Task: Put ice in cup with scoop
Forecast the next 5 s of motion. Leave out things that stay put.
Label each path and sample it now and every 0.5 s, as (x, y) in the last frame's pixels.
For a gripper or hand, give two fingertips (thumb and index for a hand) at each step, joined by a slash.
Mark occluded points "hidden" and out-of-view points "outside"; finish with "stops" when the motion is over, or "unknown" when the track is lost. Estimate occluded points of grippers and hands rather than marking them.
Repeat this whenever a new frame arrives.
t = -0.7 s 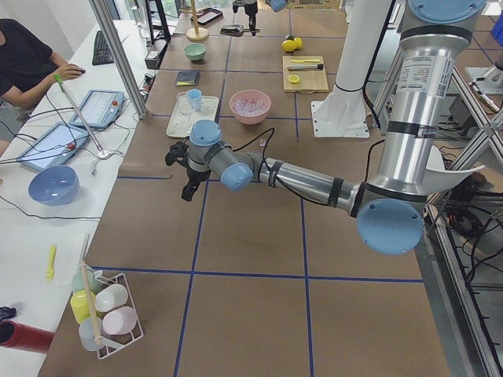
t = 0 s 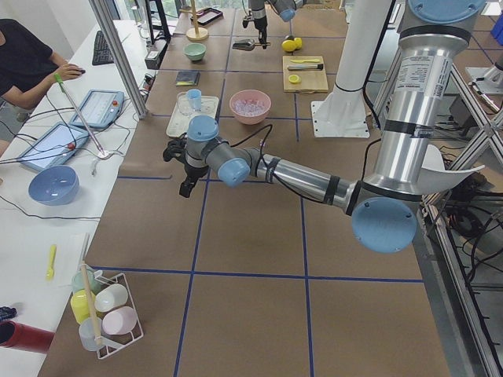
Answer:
metal scoop: (247, 45) (248, 49) (250, 53) stops
robot's left gripper: (187, 196)/(200, 178) (186, 194)/(199, 176) (186, 194)/(199, 177) (186, 194)/(198, 177) (186, 194)/(199, 176) (183, 200)/(197, 182) (170, 235)/(188, 214) (194, 279)/(208, 253) (203, 275)/(213, 247) (200, 267)/(211, 240) (199, 264)/(209, 237)
robot's right gripper: (265, 48)/(265, 46) (269, 53)/(269, 51) (270, 56)/(271, 54) (270, 57)/(270, 51) (260, 45)/(262, 39) (251, 24)/(250, 17) (252, 15)/(251, 9) (253, 12)/(253, 7) (254, 10)/(253, 5) (253, 6)/(254, 2) (254, 2)/outside

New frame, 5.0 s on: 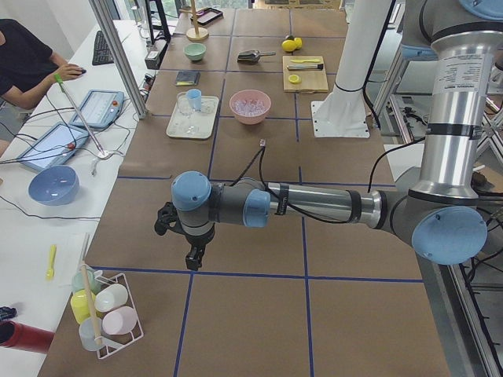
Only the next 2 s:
human hand: (77, 68)/(86, 71) (77, 68)/(86, 71) (73, 67)/(81, 70) (59, 64)/(64, 69) (49, 62)/(53, 68)

